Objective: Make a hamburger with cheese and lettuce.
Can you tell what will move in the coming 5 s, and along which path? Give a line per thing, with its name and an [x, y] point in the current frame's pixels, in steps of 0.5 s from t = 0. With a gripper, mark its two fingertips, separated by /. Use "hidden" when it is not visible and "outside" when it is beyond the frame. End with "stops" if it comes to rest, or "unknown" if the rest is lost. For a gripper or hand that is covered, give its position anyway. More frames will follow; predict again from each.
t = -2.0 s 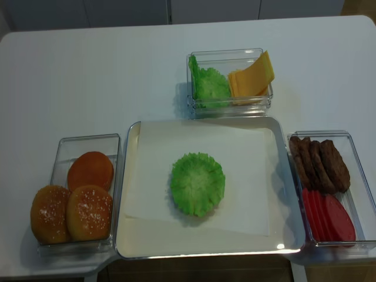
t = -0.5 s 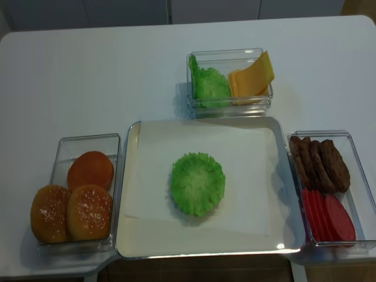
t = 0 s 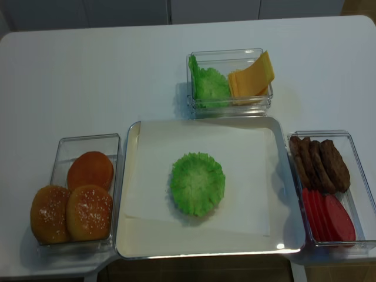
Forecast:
red tomato slice: [310, 213] [310, 213] [310, 213] [310, 213] [310, 213] [310, 213] [311, 213] [312, 213] [313, 213] [314, 212] [318, 204]
black robot gripper: outside outside [367, 180]/[375, 175] [317, 193]/[344, 187] [300, 203]/[326, 196] [297, 206]/[322, 199] [297, 207]/[318, 201] [301, 206]/[316, 202] [305, 205]/[314, 202] [309, 202]/[315, 200] [317, 190]/[323, 189]

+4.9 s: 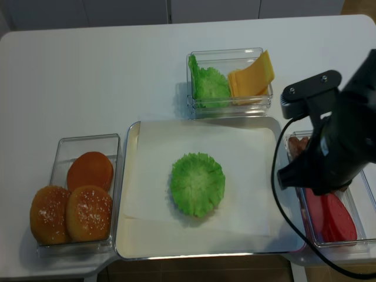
red tomato slice: [314, 208] [326, 191] [287, 175] [247, 159] [227, 154] [218, 157] [213, 160] [213, 163] [212, 164] [209, 168] [201, 178]
black robot gripper: [314, 194]/[320, 193] [326, 177]/[333, 176] [286, 162]/[292, 161] [245, 147]/[251, 145] [223, 144]/[229, 142] [212, 148]/[218, 146] [205, 152]/[211, 150] [204, 155]/[210, 152] [202, 157]/[210, 153] [195, 163]/[208, 155] [188, 169]/[214, 155]

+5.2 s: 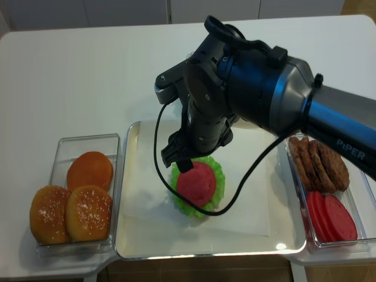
black robot gripper: [185, 172]/[219, 155] [190, 163]/[224, 147] [259, 122]/[291, 116] [318, 124]/[347, 123] [350, 143]/[375, 141] outside outside outside outside outside outside

